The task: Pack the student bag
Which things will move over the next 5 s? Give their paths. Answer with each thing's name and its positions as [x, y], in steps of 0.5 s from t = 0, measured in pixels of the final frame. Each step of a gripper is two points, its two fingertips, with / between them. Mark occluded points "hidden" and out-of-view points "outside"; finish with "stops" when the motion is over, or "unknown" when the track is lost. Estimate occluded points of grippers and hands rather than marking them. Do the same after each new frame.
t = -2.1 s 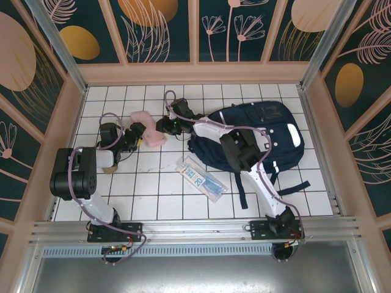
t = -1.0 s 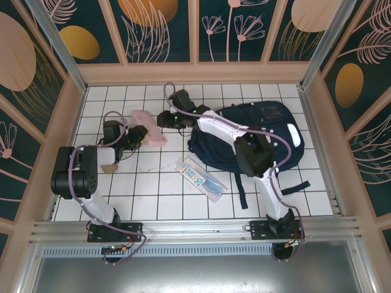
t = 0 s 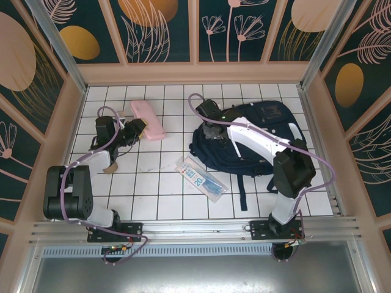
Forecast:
pink pencil case: [148, 120] [150, 120] [154, 122] [166, 124] [187, 127] [207, 127] [222, 130] [229, 135] [226, 136] hidden hidden
navy backpack: [249, 139] [249, 139] [249, 139] [249, 138] [248, 136] [247, 134] [246, 133] [247, 134] [244, 135] [240, 137] [235, 139]
robot's left gripper: [145, 128]/[146, 124] [146, 128]/[148, 124] [151, 129]/[153, 125] [158, 130]/[160, 127] [188, 133]/[190, 130] [215, 129]/[217, 126] [220, 134]/[223, 131] [221, 142]/[231, 136] [207, 140]/[223, 133] [186, 149]/[202, 142] [173, 141]/[188, 132]
robot's right gripper: [212, 131]/[221, 129] [218, 134]/[226, 133] [212, 135]/[220, 132] [219, 137]/[220, 136] [236, 107]/[236, 107] [236, 107]/[237, 107] [237, 108]/[237, 108] [238, 110]/[238, 110] [235, 112]/[238, 112] [223, 122]/[232, 122] [202, 144]/[211, 142]

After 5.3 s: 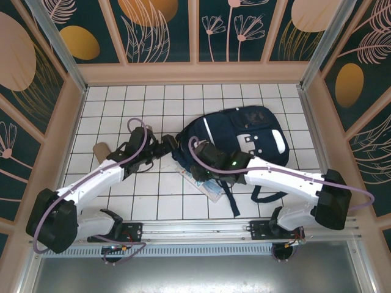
clear ruler set packet: [202, 179] [202, 179] [187, 177] [179, 176] [180, 176] [180, 175] [180, 174] [179, 173] [175, 165] [171, 158] [172, 151]
robot's left gripper: [157, 152]/[173, 142] [150, 161]/[166, 150] [142, 162]/[158, 151] [146, 168]/[160, 157] [158, 177]/[169, 170] [162, 178]/[171, 172] [169, 178]/[175, 173] [173, 179]/[175, 178] [168, 173]/[168, 173] [162, 168]/[163, 168] [164, 156]/[164, 156]
robot's right gripper: [196, 170]/[203, 167] [200, 186]/[207, 183] [185, 184]/[192, 181] [170, 181]/[177, 178] [181, 177]/[188, 176] [183, 173]/[189, 174] [182, 173]/[189, 173] [183, 173]/[189, 173] [175, 147]/[185, 146] [193, 133]/[203, 131] [202, 132]/[203, 132]

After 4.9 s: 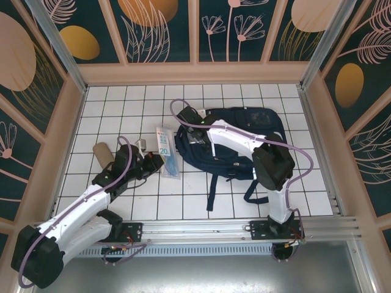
clear ruler set packet: [168, 153] [186, 146] [204, 140] [212, 138] [211, 141] [212, 142] [214, 142] [214, 142] hidden hidden hidden
robot's left gripper: [163, 160]/[163, 160] [176, 144]/[176, 144] [206, 140]/[206, 140] [209, 145]/[217, 141] [202, 145]/[213, 141] [203, 146]/[213, 143] [210, 143]/[221, 140] [179, 133]/[193, 124] [116, 147]/[131, 133] [96, 159]/[114, 147] [100, 160]/[112, 153]
robot's right gripper: [201, 133]/[202, 133] [218, 117]/[218, 117] [221, 118]/[222, 118] [222, 119]/[222, 119] [222, 119]/[222, 119] [222, 119]/[222, 119] [222, 119]/[222, 120] [220, 121]/[220, 122] [215, 124]/[216, 124] stops

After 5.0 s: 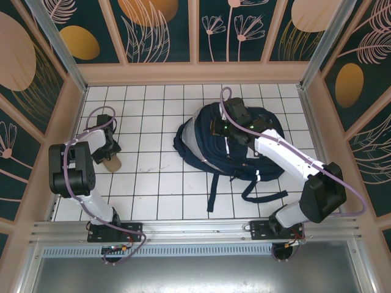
tan glasses case: [108, 157] [125, 149] [159, 141] [191, 138] [192, 140] hidden hidden hidden hidden hidden hidden
navy backpack: [231, 142] [231, 142] [231, 142] [231, 142] [231, 142] [232, 143] [232, 143] [229, 138] [223, 132] [220, 132] [219, 135]
robot's left gripper: [100, 160]/[112, 153] [110, 154]/[120, 147] [170, 127]/[180, 122] [187, 137]/[201, 133] [178, 129]/[196, 123] [172, 115]/[189, 109] [194, 111]/[209, 112] [194, 127]/[194, 127] [200, 150]/[201, 150] [229, 162]/[241, 164] [192, 152]/[202, 148]
robot's right gripper: [214, 125]/[214, 125] [215, 125]/[215, 125] [216, 124]/[217, 124] [216, 125]/[217, 125] [214, 126]/[222, 128] [222, 135]/[232, 138] [231, 162]/[238, 166] [239, 162]/[247, 166] [252, 135]/[260, 139] [245, 114]/[254, 118] [235, 121]/[246, 124]

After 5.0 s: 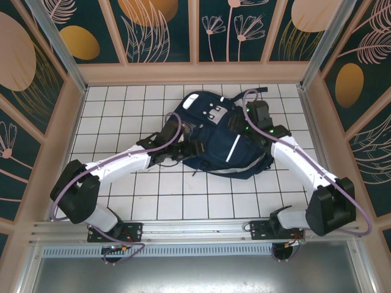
navy backpack: [219, 135] [219, 134] [219, 134] [219, 134] [219, 134] [208, 131] [194, 130] [187, 129] [185, 129] [182, 129] [179, 129]
robot's left gripper: [190, 153]/[200, 149] [180, 162]/[189, 155] [184, 161]/[187, 159] [184, 162]/[188, 159] [185, 160]/[186, 160] [170, 150]/[170, 150] [149, 140]/[149, 140] [148, 152]/[156, 142] [178, 172]/[185, 164] [159, 162]/[159, 162] [134, 152]/[135, 151]
robot's right gripper: [234, 122]/[244, 125] [206, 167]/[215, 169] [195, 176]/[203, 178] [190, 169]/[198, 172] [196, 171]/[197, 172] [203, 175]/[204, 175] [217, 170]/[217, 170] [203, 171]/[203, 171] [193, 172]/[193, 171] [193, 168]/[194, 168] [195, 159]/[195, 159]

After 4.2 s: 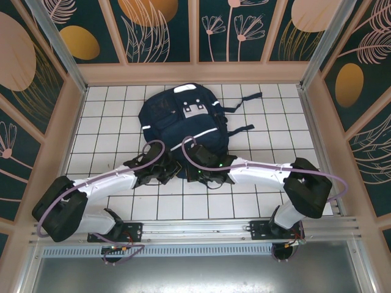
navy backpack: [184, 129] [181, 129] [177, 129] [174, 129] [174, 129] [174, 127] stops
robot's left gripper: [178, 168]/[178, 168] [147, 159]/[147, 159] [126, 150]/[132, 142] [138, 166]/[144, 155] [152, 163]/[155, 159] [153, 161]/[155, 157] stops
robot's right gripper: [190, 172]/[190, 172] [196, 164]/[196, 164] [187, 164]/[187, 163] [175, 167]/[179, 166] [170, 167]/[179, 164] [167, 164]/[177, 160] [166, 163]/[172, 160] [159, 164]/[164, 162] [158, 164]/[163, 161] [162, 162]/[167, 160] [161, 163]/[167, 161]

